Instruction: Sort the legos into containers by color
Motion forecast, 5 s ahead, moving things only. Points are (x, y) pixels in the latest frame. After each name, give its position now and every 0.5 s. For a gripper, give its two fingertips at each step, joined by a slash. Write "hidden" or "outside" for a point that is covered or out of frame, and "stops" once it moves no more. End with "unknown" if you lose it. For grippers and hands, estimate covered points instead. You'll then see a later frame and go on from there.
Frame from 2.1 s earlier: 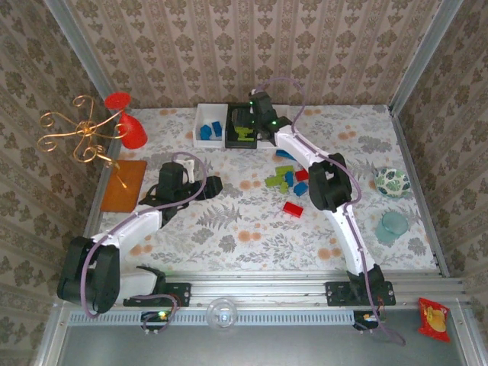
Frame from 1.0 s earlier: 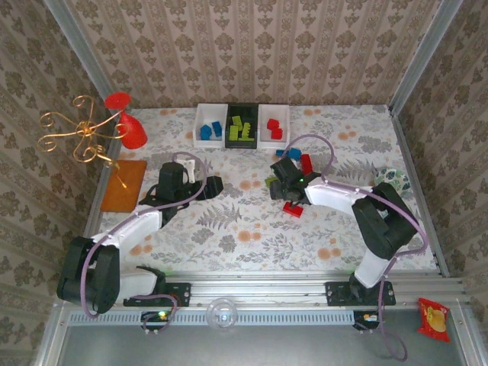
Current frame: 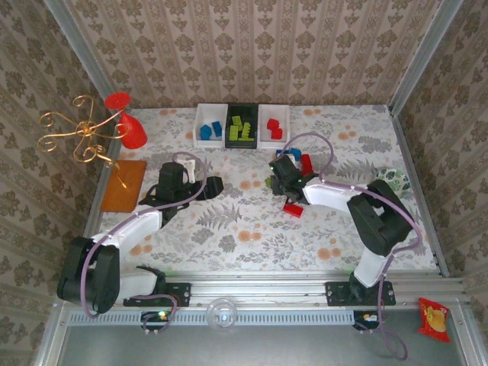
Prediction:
red lego brick: (293, 209) (293, 209) (293, 209) (293, 209) (293, 209) (293, 209) (293, 210) (290, 215) hidden hidden (268, 135)
robot's left gripper: (204, 184)/(221, 182) (204, 184)/(221, 182) (203, 182)/(221, 180) (205, 183)/(223, 182) (203, 183)/(222, 181) (200, 181)/(220, 179) (201, 182)/(221, 180) (201, 182)/(221, 180) (203, 184)/(223, 182) (223, 182)/(241, 184) (238, 171)/(255, 174)
robot's right gripper: (278, 182)/(284, 182) (253, 138)/(259, 138) (243, 115)/(251, 118) (247, 125)/(262, 128) (276, 142)/(295, 143) (290, 176)/(310, 174) (279, 204)/(300, 198) (283, 215)/(295, 210) (276, 182)/(284, 181) (271, 123)/(280, 124) (274, 130)/(291, 132)

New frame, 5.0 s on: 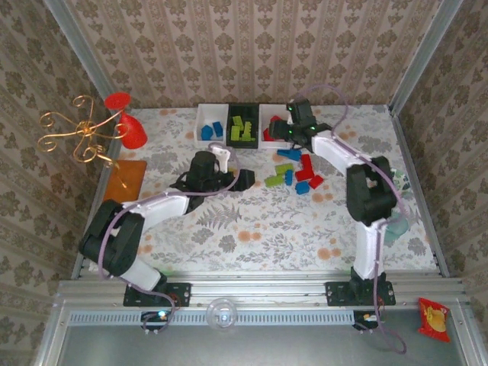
red lego brick: (316, 181) (316, 181) (315, 182) (314, 182) hidden hidden hidden hidden (270, 126) stops
robot's left gripper: (237, 171)/(255, 174) (246, 153)/(263, 156) (252, 154)/(269, 158) (263, 159)/(278, 165) (264, 158)/(279, 164) (261, 162)/(276, 168) (251, 161)/(266, 165) (235, 147)/(254, 151) (231, 142)/(252, 147) (242, 154)/(260, 162) (253, 159)/(268, 168)
robot's right gripper: (274, 129)/(290, 132) (309, 163)/(329, 166) (315, 180)/(331, 183) (311, 181)/(327, 185) (311, 181)/(324, 185) (316, 178)/(324, 181) (298, 148)/(306, 150) (273, 125)/(282, 127) (273, 130)/(288, 133) (301, 158)/(318, 158) (302, 159)/(316, 159)

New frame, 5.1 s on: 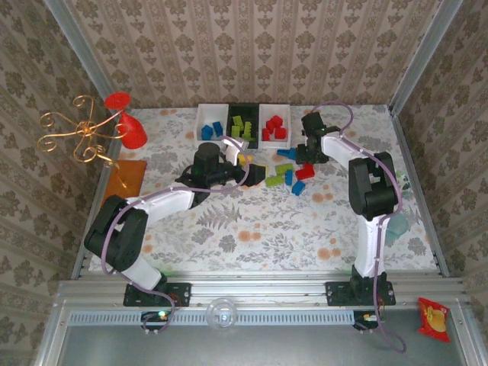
red lego brick: (306, 162) (310, 160) hidden (271, 129) stops
blue lego brick: (298, 188) (298, 188) (298, 188) (298, 188) (298, 188) hidden hidden hidden (223, 132) (219, 134) (216, 136)
robot's left gripper: (253, 159)/(268, 168) (252, 158)/(267, 167) (240, 158)/(256, 163) (224, 161)/(242, 163) (222, 165)/(241, 167) (229, 171)/(248, 174) (229, 170)/(247, 172) (218, 172)/(238, 174) (187, 170)/(208, 167) (187, 175)/(207, 171) (188, 175)/(208, 171)
robot's right gripper: (302, 160)/(316, 159) (307, 162)/(315, 162) (300, 141)/(307, 142) (270, 118)/(280, 119) (280, 135)/(296, 137) (291, 188)/(311, 189) (291, 188)/(303, 190) (285, 178)/(293, 179) (228, 138)/(235, 138) (213, 124)/(221, 124) (218, 129)/(232, 128)

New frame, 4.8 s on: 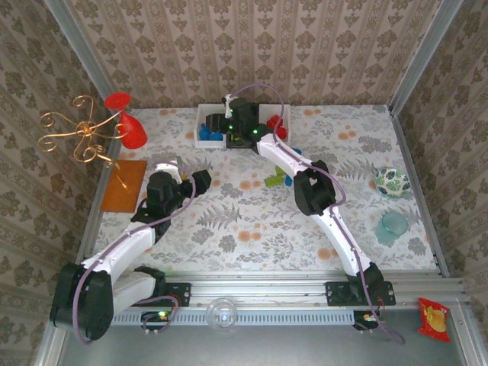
narrow blue lego brick: (289, 178) (289, 178) (289, 178) hidden hidden hidden hidden hidden hidden hidden (212, 129)
robot's left gripper: (186, 175)/(206, 171) (210, 176)/(230, 177) (269, 177)/(283, 183) (284, 173)/(295, 179) (291, 175)/(298, 179) (285, 177)/(290, 180) (246, 139)/(252, 140) (206, 129)/(212, 129) (204, 123)/(214, 122) (199, 125)/(215, 122) (202, 149)/(219, 147)
robot's right gripper: (209, 119)/(222, 119) (249, 142)/(267, 140) (317, 158)/(337, 164) (321, 156)/(341, 163) (323, 154)/(343, 162) (325, 153)/(345, 161) (280, 167)/(301, 162) (238, 158)/(257, 146) (239, 148)/(261, 138) (266, 163)/(289, 160) (264, 183)/(287, 179)

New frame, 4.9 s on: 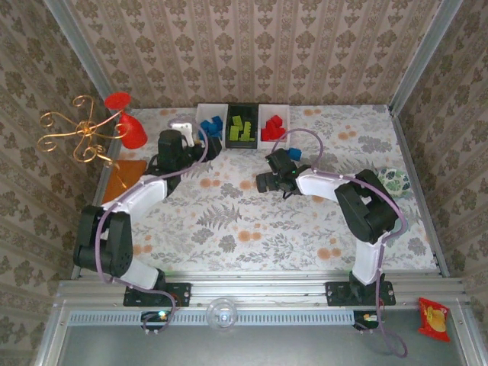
green lego brick: hidden hidden (284, 169) (284, 169) (284, 169) (284, 169) (282, 169) (281, 169) hidden hidden (236, 128)
robot's left gripper: (201, 142)/(218, 140) (219, 171)/(235, 171) (212, 175)/(230, 175) (205, 175)/(223, 175) (205, 175)/(223, 176) (230, 182)/(247, 186) (236, 178)/(252, 182) (237, 178)/(253, 183) (236, 176)/(252, 180) (210, 175)/(229, 175) (200, 176)/(221, 176)
robot's right gripper: (264, 182)/(288, 178) (266, 183)/(283, 180) (255, 164)/(269, 162) (234, 124)/(249, 123) (241, 123)/(261, 121) (267, 159)/(289, 157) (273, 169)/(294, 166) (277, 168)/(297, 166) (278, 168)/(293, 166) (248, 124)/(262, 124) (235, 113)/(252, 112)

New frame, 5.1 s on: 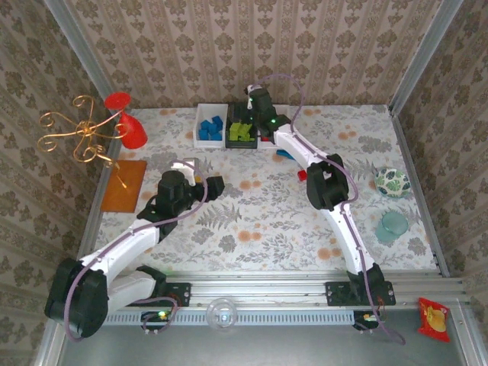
red lego brick: (307, 174) (307, 174) (307, 174) (306, 173) (303, 168) (288, 151) (269, 132) (266, 128) stops
robot's left gripper: (200, 178)/(221, 178) (209, 181)/(229, 183) (222, 176)/(241, 179) (220, 175)/(239, 177) (218, 174)/(237, 176) stops
robot's right gripper: (234, 110)/(253, 109) (265, 143)/(288, 140) (298, 169)/(323, 168) (296, 173)/(318, 170) (295, 175)/(310, 173) (273, 128)/(288, 129) (268, 115)/(288, 117) (289, 158)/(306, 160) (291, 153)/(307, 156) (294, 149)/(309, 153) (297, 154)/(312, 158)

